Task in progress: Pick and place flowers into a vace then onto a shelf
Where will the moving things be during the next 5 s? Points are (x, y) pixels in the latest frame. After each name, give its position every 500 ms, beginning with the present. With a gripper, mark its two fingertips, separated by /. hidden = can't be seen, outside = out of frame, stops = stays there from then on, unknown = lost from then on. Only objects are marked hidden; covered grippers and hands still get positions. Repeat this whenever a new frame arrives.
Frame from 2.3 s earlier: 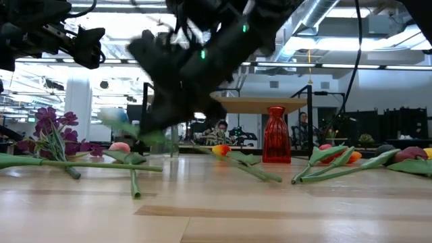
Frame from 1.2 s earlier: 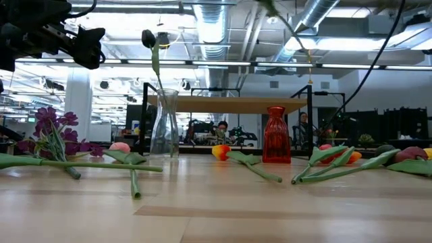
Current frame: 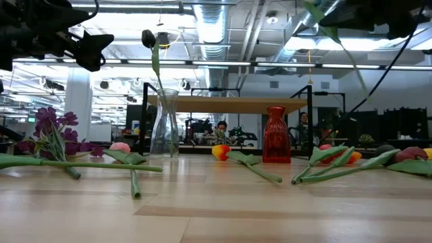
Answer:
white and pale blue tulip: (332, 36) hidden hidden hidden (269, 16) (262, 31) (259, 43) (259, 48) (260, 60) (262, 78) (264, 97)
robot's right gripper: (323, 23)/(323, 23) (334, 9)/(334, 9) outside outside outside (255, 24)/(255, 24) (252, 37)/(253, 37) (252, 41)/(252, 41) (252, 47)/(252, 47) (251, 57)/(253, 58) (254, 74)/(256, 75)

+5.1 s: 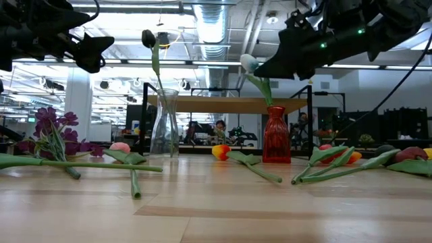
robot's left gripper: (112, 38)/(89, 18) (112, 38)/(89, 18) (112, 38)/(89, 18) (112, 37)/(89, 17) (112, 37)/(89, 17) (112, 34)/(89, 13) (92, 27)/(53, 1) outside (99, 30)/outside (104, 37)/outside (7, 72)/outside
robot's right gripper: (254, 73)/(256, 75) (254, 64)/(256, 66) (254, 26)/(253, 34) (155, 27)/(159, 32) (120, 27)/(122, 33) (141, 48)/(141, 53) (156, 60)/(156, 66) (179, 38)/(176, 43) (205, 32)/(199, 38) (243, 12)/(235, 17) (260, 19)/(252, 25)

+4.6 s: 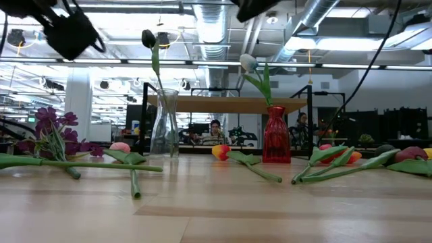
blue and white tulip: (44, 163) (44, 163) (44, 163) (42, 162) (43, 149) (83, 99) (123, 48) (155, 13) (172, 6) (185, 3) (192, 1)
robot's left gripper: (91, 37)/outside outside (2, 148)/outside outside outside outside (70, 18)/(70, 18) (136, 20)/(136, 20) outside/(159, 0) outside outside
robot's right gripper: (251, 13)/(242, 19) (260, 20)/(251, 26) (260, 17)/(252, 24) (263, 15)/(255, 22) (264, 16)/(255, 23) (269, 8)/(261, 15) outside outside outside outside outside

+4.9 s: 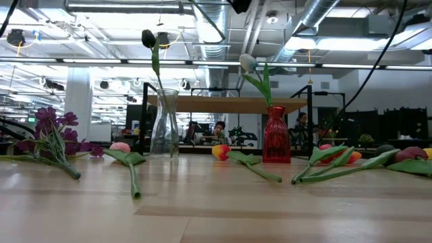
blue and white tulip: (191, 1) (196, 0) (195, 8) (198, 1) (201, 1) (201, 1) (201, 4) (201, 7) (202, 9) stops
robot's right gripper: outside outside (189, 6)/(190, 12) outside/(190, 1) outside outside (188, 6)/(189, 12) (185, 2)/(186, 7) outside (184, 4)/(184, 4) (185, 2)/(185, 2)

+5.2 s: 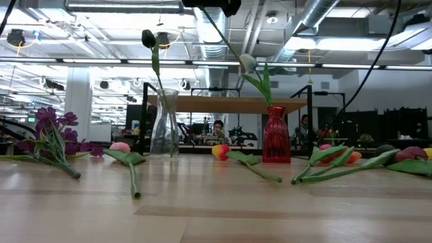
blue and white tulip: (204, 11) (207, 9) (226, 8) (257, 7) (288, 5) (280, 25) (280, 42) (281, 54) (281, 60) stops
robot's right gripper: (185, 4)/(185, 4) (192, 16)/(192, 16) outside outside outside (269, 21)/(269, 21) (272, 39)/(272, 39) (273, 52)/(274, 52) stops

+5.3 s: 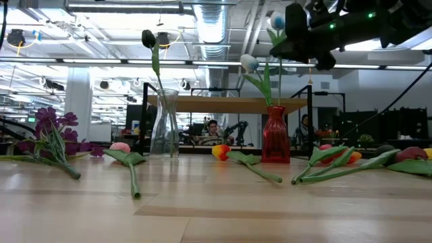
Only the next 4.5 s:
blue and white tulip: (279, 61) (271, 101) stops
robot's right gripper: (270, 53)/(272, 55) (268, 69)/(274, 73) (273, 81)/(280, 84) (299, 84)/(302, 90) (262, 50)/(264, 65) (194, 86)/(202, 95) (153, 101)/(164, 107) (127, 129)/(140, 131) (119, 143)/(133, 143) (119, 173)/(134, 174)

